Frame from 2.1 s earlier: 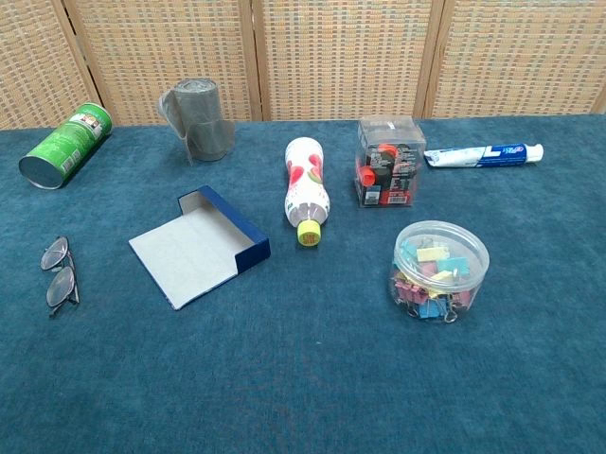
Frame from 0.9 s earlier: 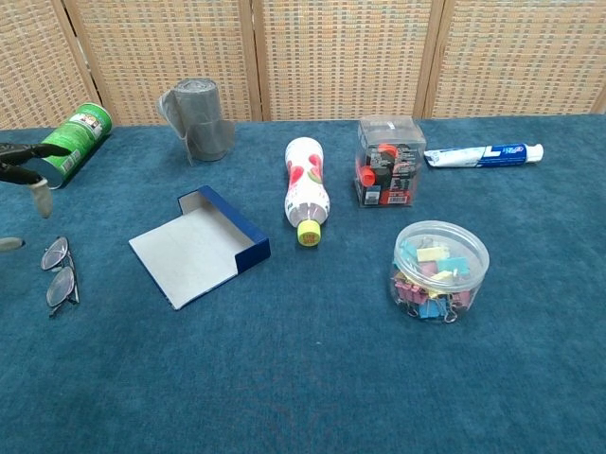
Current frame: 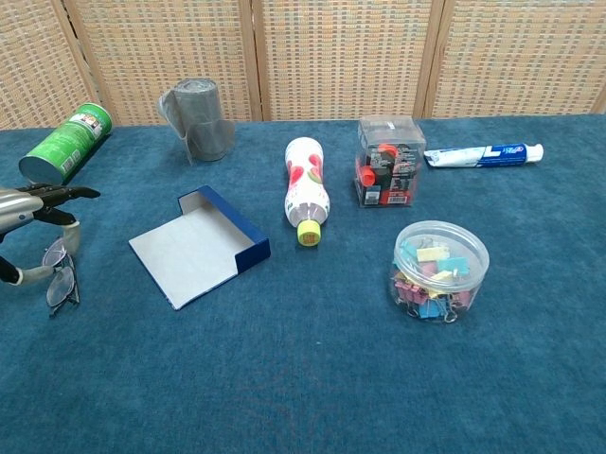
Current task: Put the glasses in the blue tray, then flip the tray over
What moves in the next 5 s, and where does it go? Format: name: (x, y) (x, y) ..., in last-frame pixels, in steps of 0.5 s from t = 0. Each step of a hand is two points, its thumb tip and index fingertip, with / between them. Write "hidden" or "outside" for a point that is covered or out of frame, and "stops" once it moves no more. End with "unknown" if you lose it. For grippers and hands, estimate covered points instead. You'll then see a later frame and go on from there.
round wire-framed glasses: (61, 274) (62, 273) (66, 263) (98, 231) (164, 233) (193, 230) (206, 232) (207, 238) stops
silver and black robot hand: (53, 270)/(71, 253) (58, 266)/(66, 260) (60, 254)/(66, 250) (88, 225)/(93, 220) (155, 226)/(159, 222) (183, 223)/(188, 220) (197, 223)/(210, 209) (198, 223)/(236, 175) (171, 245)/(223, 166) (142, 266)/(187, 209) (140, 270)/(178, 230)

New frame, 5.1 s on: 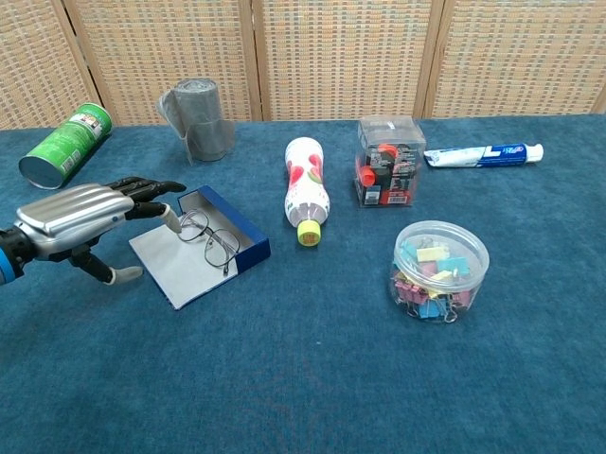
round wire-framed glasses: (207, 239) (207, 239) (207, 239) (210, 238) (209, 239) (150, 260) (114, 270) (92, 276) hidden hidden hidden
blue tray-like case with folding lid: (200, 246) (200, 246) (200, 246) (201, 243) (203, 240) (150, 258) (112, 266) (96, 274) (106, 277) stops
silver and black robot hand: (142, 270)/(179, 232) (140, 275)/(173, 240) (141, 273)/(173, 241) (144, 261)/(173, 245) (146, 248)/(173, 244) (117, 235)/(134, 230) (91, 231)/(107, 231) (85, 231)/(100, 237) (99, 227)/(124, 208) (78, 245)/(140, 173) (66, 293)/(148, 213)

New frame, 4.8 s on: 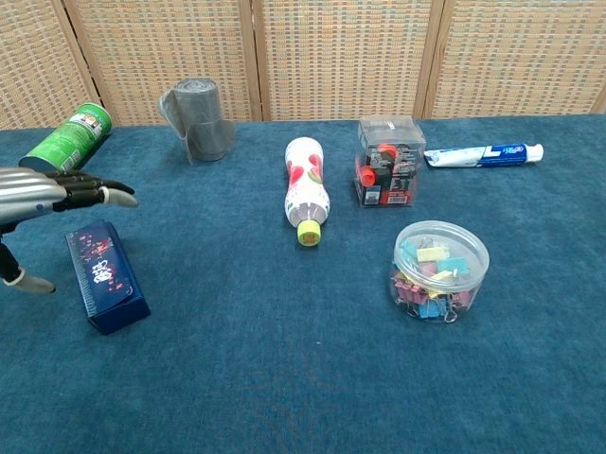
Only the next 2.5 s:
blue tray-like case with folding lid: (108, 277) (108, 277) (119, 269) stops
silver and black robot hand: (54, 288)/(136, 204) (83, 299)/(165, 227) (105, 291)/(176, 228) (108, 292)/(176, 224) (75, 270)/(141, 191) (32, 233)/(92, 144)

